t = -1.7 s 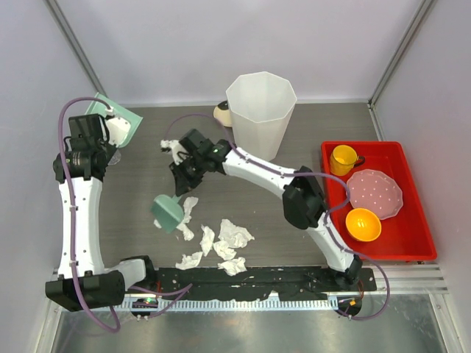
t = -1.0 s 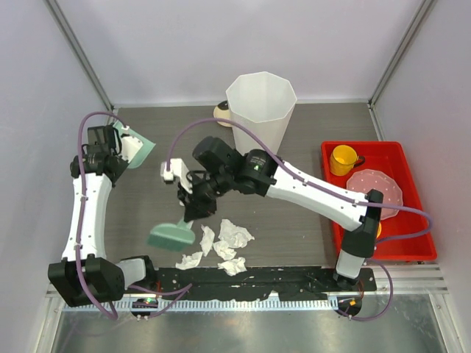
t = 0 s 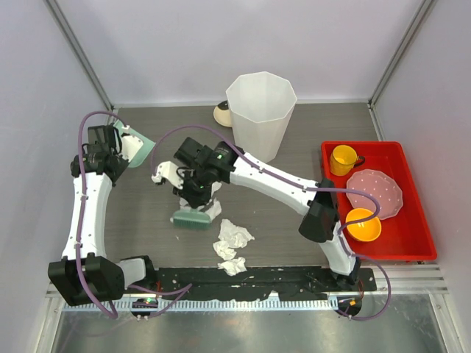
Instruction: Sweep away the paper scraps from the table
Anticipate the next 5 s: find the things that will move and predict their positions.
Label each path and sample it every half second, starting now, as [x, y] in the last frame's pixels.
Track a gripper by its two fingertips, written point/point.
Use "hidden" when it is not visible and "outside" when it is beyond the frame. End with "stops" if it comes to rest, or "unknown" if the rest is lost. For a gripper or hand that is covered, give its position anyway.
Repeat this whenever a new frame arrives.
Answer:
green hand brush: [192, 216] [215, 239] [233, 259] [227, 227] [229, 209] [218, 193] [204, 192] [199, 197] [186, 196] [186, 180] [192, 168]
green dustpan: [131, 146] [132, 146] [132, 146] [134, 148] [141, 154] [145, 181] [146, 219] [152, 225] [163, 216] [172, 204] [169, 203]
small white paper scrap: [193, 191] [192, 195] [191, 196] [189, 196] [187, 189] [188, 186] [189, 186] [190, 184] [189, 185] [187, 183] [185, 181]
small white paper scrap: [186, 205] [190, 205] [191, 205] [189, 206] [189, 202] [188, 200] [188, 201] [185, 204] [172, 204] [175, 196] [178, 193]
small white paper scrap: [213, 193] [211, 192] [212, 191] hidden hidden [206, 181] [207, 177] [206, 177] [207, 178] [209, 175] [210, 174]
small white paper scrap: [183, 215] [183, 215] [183, 215] [183, 215] [183, 215] [183, 215] [183, 215] [182, 215] [171, 214] [168, 210] [167, 209]
large white paper scrap: [235, 234] [235, 234] [235, 228] [237, 208] [237, 191] [238, 182] stops
small white paper scrap: [224, 250] [224, 250] [221, 243] [211, 219] [208, 204] [208, 196] [208, 196] stops
small white paper scrap: [233, 266] [233, 266] hidden [231, 218] [226, 204] [224, 196] stops
robot's left gripper: [102, 176]/[107, 179] [103, 176]/[108, 179] [103, 176]/[108, 179] [104, 177]/[109, 181] [107, 180]/[111, 183] [117, 191]/[121, 195] [105, 221]/[107, 226] [111, 230]/[112, 235] [125, 223]/[126, 228] [136, 218]/[138, 223] [134, 222]/[136, 226]
robot's right gripper: [194, 207]/[194, 205] [218, 219]/[217, 217] [239, 257]/[238, 255] [227, 219]/[227, 217] [224, 191]/[224, 189] [234, 183]/[235, 181] [210, 186]/[212, 185] [210, 187]/[211, 186] [190, 187]/[191, 186] [193, 169]/[194, 169] [202, 162]/[204, 161]

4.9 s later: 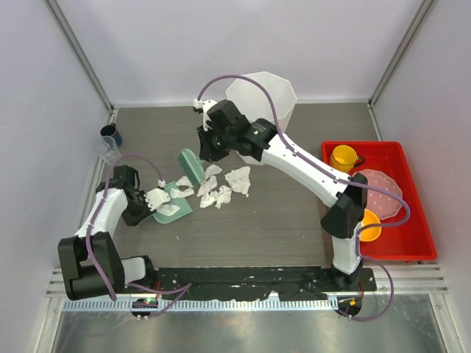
green hand brush: [194, 165] [185, 174] [176, 183] [174, 174] [194, 143] [212, 166] [229, 207] [232, 219] stops
green dustpan: [170, 204] [166, 202] [163, 200] [163, 199] [165, 185] [182, 144] [204, 97] [231, 71] [243, 63] [245, 63] [249, 59]
small white paper scrap: [180, 193] [172, 193] [163, 194] [166, 194] [170, 181] [189, 144] [212, 101] [241, 80] [251, 79] [249, 80] hidden
small white paper scrap: [168, 210] [164, 207] [161, 204] [161, 203] [163, 191] [181, 154] [204, 110] [234, 87] [246, 81] [242, 75] hidden
robot's left gripper: [134, 219]/[136, 224] [133, 219]/[135, 223] [126, 216]/[128, 220] [126, 213]/[128, 218] [135, 213]/[138, 217] [131, 181]/[136, 184] [167, 127]/[172, 131] [193, 106]/[197, 110] [201, 74]/[203, 79] [205, 66]/[205, 72] [209, 55]/[208, 59]
robot's right gripper: [202, 158]/[203, 157] [193, 175]/[194, 174] [182, 175]/[183, 174] [177, 166]/[179, 165] [201, 142]/[203, 141] [231, 154]/[233, 153] [251, 203]/[251, 202] [249, 209]/[249, 207] stops

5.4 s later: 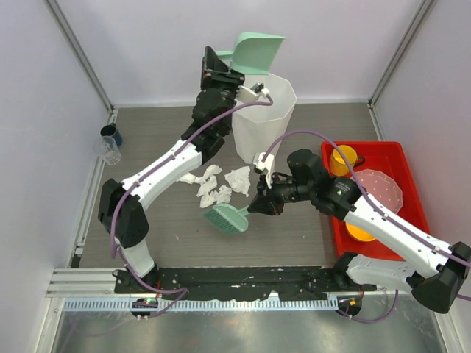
green hand brush: [230, 218] [225, 186] [202, 155] [187, 169] hidden hidden hidden [173, 160] [189, 163] [185, 172] [194, 149]
green dustpan: [254, 54] [174, 71] [142, 160] [145, 209] [150, 214] [155, 211] [162, 206] [169, 202] [171, 201] [173, 196] [174, 181]
small white paper scrap: [186, 177] [186, 177] [186, 177] [179, 186] [175, 193] [173, 197] [172, 201] [172, 205] [171, 206] [170, 203] [169, 188]
small white paper scrap: [209, 174] [209, 174] [209, 174] [204, 177] [202, 177] [200, 177] [194, 184] [188, 192] [186, 193] [177, 194] [175, 182]
robot's left gripper: [208, 50]/[207, 55] [138, 88]/[142, 94] [102, 188]/[107, 191] [110, 231]/[114, 235] [111, 230]/[113, 234] [117, 221]/[119, 225] [123, 216]/[125, 220] [135, 216]/[137, 220] [135, 215]/[138, 219] [137, 215]/[139, 219] [144, 206]/[147, 210]
robot's right gripper: [249, 208]/[249, 207] [245, 184]/[246, 183] [212, 146]/[214, 145] [192, 168]/[193, 167] [187, 169]/[188, 168] [213, 140]/[214, 138] [192, 162]/[193, 161] [176, 165]/[178, 164] [197, 150]/[199, 149] [184, 177]/[186, 176] [195, 151]/[197, 149]

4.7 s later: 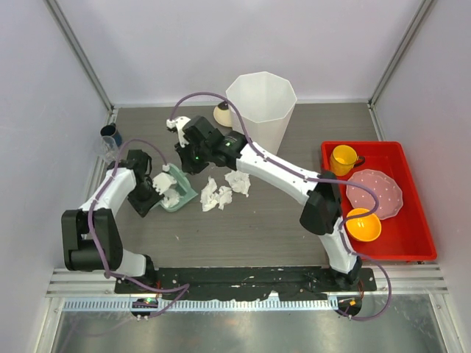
green hand brush: [181, 176] [206, 124] [226, 158] [248, 224] [252, 230] [254, 233] [252, 234] [250, 233] stops
green dustpan: [174, 193] [174, 171] [171, 155] [167, 143] [185, 112] [210, 74] [237, 56] [255, 57] [261, 58] [254, 56] [245, 42]
small white paper scrap: [169, 201] [170, 177] [169, 163] [165, 152] [185, 123] [211, 89] [240, 74] [256, 90] hidden hidden hidden
small white paper scrap: [172, 195] [177, 171] [175, 155] [172, 143] [192, 114] [219, 79] [246, 69] [264, 83] hidden hidden hidden
robot's left gripper: [141, 211]/[144, 215] [145, 196]/[149, 200] [144, 185]/[148, 188] [140, 173]/[144, 176] [137, 160]/[141, 163] [175, 106]/[179, 110] [211, 78]/[214, 83] [215, 60]/[214, 65] [221, 50]/[219, 54] [215, 51]/[213, 55] [204, 42]/[203, 46]
robot's right gripper: [184, 170]/[186, 169] [219, 127]/[221, 126] [248, 161]/[249, 159] [262, 220]/[263, 218] [264, 225]/[265, 223] [264, 226]/[265, 224] [262, 227]/[263, 225] [260, 226]/[261, 224] stops

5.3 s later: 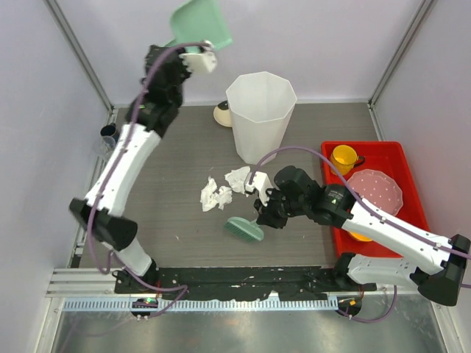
green hand brush: [247, 228] [220, 218] [203, 200] [215, 171] [210, 163] [195, 168] [199, 163] [214, 188] [216, 195] [234, 168] [249, 195]
green dustpan: [199, 26] [143, 161] [147, 182] [165, 196] [179, 204] [185, 204] [187, 205] [191, 212] [194, 210] [193, 195] [191, 126]
large white paper scrap: [238, 181] [238, 181] [238, 181] [242, 178] [231, 175] [213, 174] [205, 176] stops
small white paper scrap: [210, 194] [210, 194] [210, 194] [212, 192] [211, 195] [206, 201] [204, 204] [203, 208] [196, 209] [190, 199] [189, 133]
small white paper scrap: [224, 196] [224, 196] [224, 196] [228, 195] [229, 194] [225, 189] stops
robot's left gripper: [155, 50]/[158, 55] [115, 186]/[120, 188] [120, 208]/[125, 210] [123, 212]/[126, 216] [143, 212]/[145, 217] [149, 212]/[150, 216] [150, 213]/[152, 218] [154, 218]/[155, 223] [158, 219]/[159, 223] [156, 217]/[158, 222] [155, 165]/[158, 170]
robot's right gripper: [258, 221]/[259, 219] [233, 208]/[233, 206] [208, 193]/[209, 191] [212, 176]/[213, 175] [222, 157]/[223, 156] [191, 170]/[193, 169] [210, 154]/[212, 153] [240, 194]/[242, 193] [210, 195]/[211, 193] [233, 167]/[234, 165] [261, 194]/[263, 193]

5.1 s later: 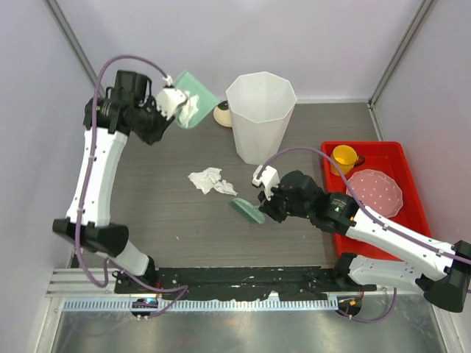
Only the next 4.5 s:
green hand brush: [250, 210] [245, 213] [241, 214] [241, 214] [234, 182] [220, 168] [209, 166] [185, 175] [192, 138] [224, 135]
green dustpan: [191, 101] [224, 50] [248, 62] [244, 52] [158, 69] [151, 158] [171, 210] [176, 207] [182, 193] [185, 179]
large white paper scrap: [205, 179] [205, 179] [205, 179] [205, 179] [205, 179] [205, 179] [195, 184] [176, 204] [183, 190] [185, 176]
small white paper scrap: [188, 109] [231, 67] [252, 79] hidden hidden hidden hidden hidden hidden hidden
robot's left gripper: [157, 134]/[161, 138] [183, 76]/[187, 82] [209, 63]/[208, 68] [207, 54]/[207, 58] [114, 91]/[119, 95] [122, 193]/[125, 197] [131, 219]/[133, 224] [139, 217]/[141, 222] [149, 211]/[151, 214] [152, 196]/[155, 200]
robot's right gripper: [261, 207]/[262, 206] [256, 209]/[257, 208] [255, 211]/[256, 209] [254, 212]/[255, 210] [245, 181]/[247, 179] [219, 157]/[220, 156] [209, 164]/[210, 162] [188, 171]/[189, 170] [202, 138]/[204, 137] [237, 145]/[239, 143]

